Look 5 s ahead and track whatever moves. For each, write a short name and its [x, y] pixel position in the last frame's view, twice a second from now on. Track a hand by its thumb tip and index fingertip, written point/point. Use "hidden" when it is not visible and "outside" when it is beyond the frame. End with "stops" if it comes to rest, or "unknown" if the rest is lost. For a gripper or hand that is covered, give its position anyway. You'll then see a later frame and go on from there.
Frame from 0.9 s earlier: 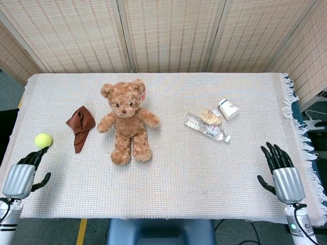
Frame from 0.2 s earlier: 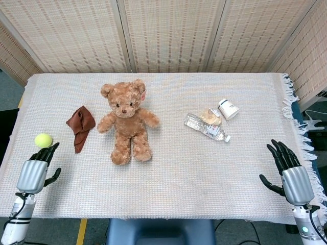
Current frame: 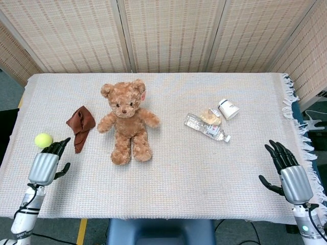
left robot hand: [69, 163]/[70, 138] [86, 150]/[87, 125] [93, 148]/[93, 123] [100, 141]/[98, 119] [107, 139]/[105, 118] [109, 136]/[108, 119] [107, 132]/[105, 120] [104, 128]/[102, 121] [104, 130]/[102, 123] [106, 133]/[104, 127] [101, 135]/[100, 124]
right robot hand: [260, 176]/[265, 145] [253, 182]/[254, 150] [252, 181]/[255, 150] [252, 181]/[255, 150] [252, 181]/[256, 149] [252, 180]/[256, 149] [251, 181]/[255, 150] stops

